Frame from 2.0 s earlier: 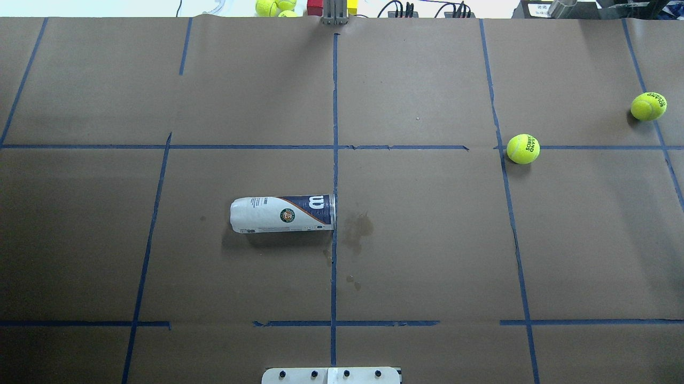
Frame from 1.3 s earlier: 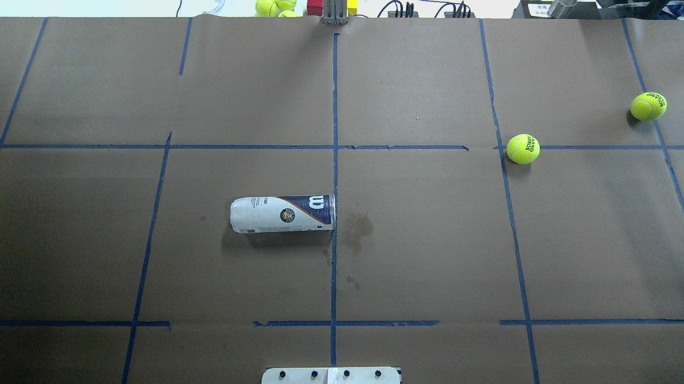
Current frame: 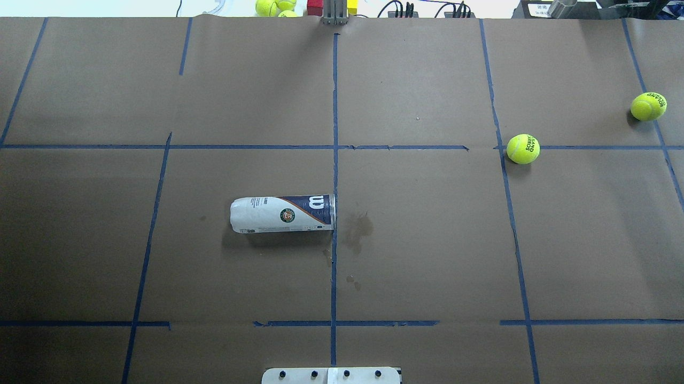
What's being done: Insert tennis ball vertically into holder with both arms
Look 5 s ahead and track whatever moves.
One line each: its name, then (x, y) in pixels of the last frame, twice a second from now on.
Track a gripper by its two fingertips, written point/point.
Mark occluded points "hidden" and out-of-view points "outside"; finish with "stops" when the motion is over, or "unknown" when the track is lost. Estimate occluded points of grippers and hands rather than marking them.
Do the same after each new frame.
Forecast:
robot's left gripper: outside outside/(9, 150) (125, 120)/(142, 151) (224, 144)/(241, 179) (273, 166)/(288, 205) (291, 168)/(300, 211) (310, 167)/(316, 210) (317, 176)/(319, 217) (320, 191)/(321, 232) (321, 198)/(322, 239) (321, 191)/(323, 231)

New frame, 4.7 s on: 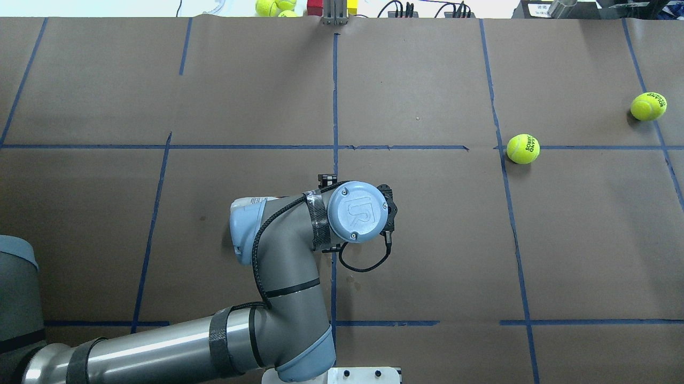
Wilson tennis ball can: (283, 213) (283, 213) (283, 213) (283, 213) (283, 213) (286, 211) (290, 208) hidden hidden (379, 172) (362, 174)
robot's left gripper: (320, 195)/(322, 235) (321, 189)/(323, 229) (320, 189)/(322, 228) (319, 190)/(321, 228) (318, 191)/(319, 229) (314, 195)/(315, 227) (323, 191)/(324, 222) (351, 163)/(359, 197) (386, 145)/(404, 179) (388, 139)/(409, 175) (369, 147)/(386, 180)

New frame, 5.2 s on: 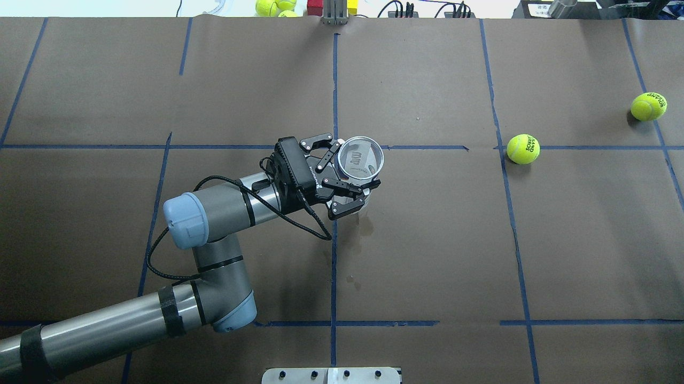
Wilson tennis ball can: (355, 175) (344, 177) (344, 182) (344, 182) (344, 182) (344, 182) (343, 182) (343, 183) (342, 183) stops
yellow tennis ball: (523, 148) (523, 148) (523, 148) (523, 148) (523, 148) (521, 145) (517, 139) (498, 133) (436, 124) (383, 141) (363, 157)
robot's left gripper: (360, 148)/(376, 180) (348, 149)/(364, 182) (348, 154)/(364, 187) (348, 155)/(364, 187) (348, 155)/(364, 188) (348, 155)/(364, 188) (346, 155)/(362, 188) (346, 156)/(362, 189) (344, 156)/(361, 190) (342, 158)/(359, 191) (340, 161)/(356, 194)
robot's right gripper: outside (647, 127)/(683, 119) (585, 134)/(624, 127) (540, 136)/(579, 132) (516, 143)/(552, 139) (504, 149)/(539, 146) (502, 154)/(532, 151) (484, 132)/(510, 132) (413, 122)/(443, 132) (360, 138)/(394, 150) (342, 153)/(376, 164)

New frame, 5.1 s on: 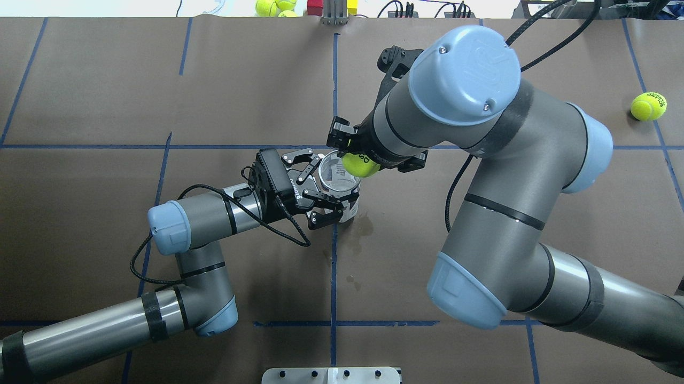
yellow tennis ball: (361, 159) (350, 163) (345, 174) (343, 193) stops
robot's right gripper: (341, 153)/(375, 165) (331, 158)/(366, 169) (324, 157)/(367, 172) (331, 149)/(378, 167) (433, 135)/(479, 145) (552, 111)/(598, 108) (631, 101)/(672, 93) (645, 110)/outside (637, 113)/(675, 103) (630, 117)/(668, 106) (630, 116)/(667, 103)

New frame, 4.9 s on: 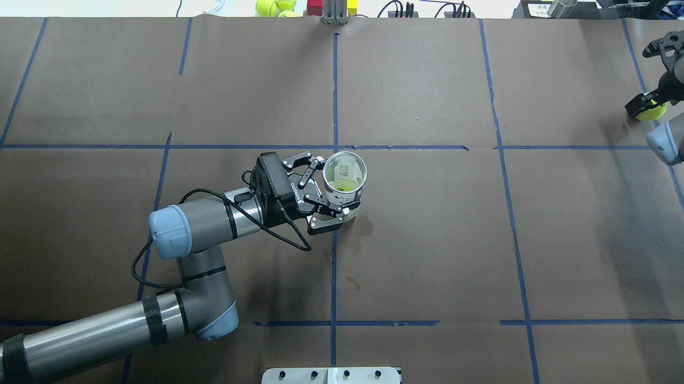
yellow tennis ball: (648, 106) (649, 107) (642, 96) (576, 88) (478, 110) (400, 139) (371, 152) (359, 160) (351, 179) (344, 189) (344, 189)
robot's left gripper: (338, 164)/(357, 202) (337, 164)/(357, 202) (337, 163)/(357, 201) (337, 164)/(356, 202) (329, 169)/(349, 206) (332, 169)/(351, 207) (335, 169)/(355, 207) (335, 169)/(355, 207) (335, 169)/(355, 207) (333, 169)/(352, 207) (317, 171)/(336, 211)
robot's right gripper: (630, 116)/(668, 104) (630, 115)/(665, 103) (625, 103)/(651, 94) (569, 80)/(597, 79) (451, 108)/(483, 119) (373, 137)/(406, 151) (347, 151)/(381, 164) (340, 159)/(373, 171) (327, 157)/(371, 173) (352, 137)/(403, 159) (473, 93)/(524, 118)

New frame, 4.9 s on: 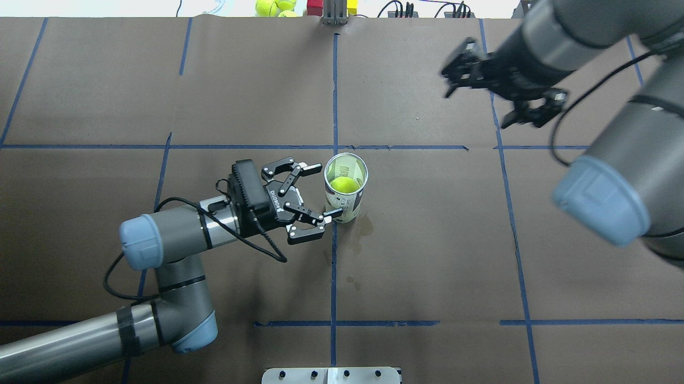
robot's left gripper: (323, 170)/(342, 209) (294, 174)/(312, 217) (249, 160)/(269, 202) (153, 110)/(183, 141) (61, 90)/(98, 112) outside outside outside outside outside outside
robot's right gripper: (444, 98)/(495, 125) (551, 92)/(605, 101) (640, 98)/outside (668, 102)/outside outside outside outside outside outside outside outside

